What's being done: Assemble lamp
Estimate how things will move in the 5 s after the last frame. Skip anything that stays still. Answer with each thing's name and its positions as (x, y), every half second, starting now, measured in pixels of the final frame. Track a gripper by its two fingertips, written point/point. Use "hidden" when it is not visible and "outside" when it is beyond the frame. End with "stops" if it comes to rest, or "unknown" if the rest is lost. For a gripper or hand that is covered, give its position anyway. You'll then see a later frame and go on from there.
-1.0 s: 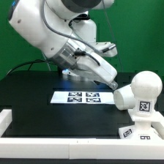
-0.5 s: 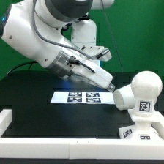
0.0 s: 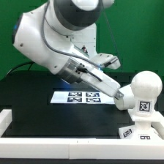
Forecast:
white lamp shade: (135, 96) (135, 96) (135, 96) (135, 96) (133, 94) (127, 90) (121, 69) (122, 69) (117, 58) (116, 55) (115, 52)
gripper: (108, 92)/(120, 97) (112, 93)/(123, 99) (115, 100)/(126, 107) (124, 99)/(136, 106) (127, 102)/(131, 104) (122, 99)/(123, 100) (116, 69)/(118, 69) (119, 69)/(120, 69) (123, 49)/(124, 49) (130, 48)/(131, 48) (124, 35)/(126, 35)

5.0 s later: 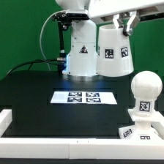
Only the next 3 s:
white lamp shade: (115, 52) (119, 48) (133, 43) (150, 55) (152, 70) (145, 81) (133, 90)
white lamp bulb: (146, 92) (146, 92) (147, 92) (148, 89) (150, 86) hidden hidden
white lamp base: (142, 129) (142, 129) (143, 129) (143, 127) (141, 122) (137, 122) (132, 124)
gripper: (124, 35)/(126, 35) (126, 32)/(128, 32) (147, 23)/(150, 22) outside outside outside (151, 56)/outside

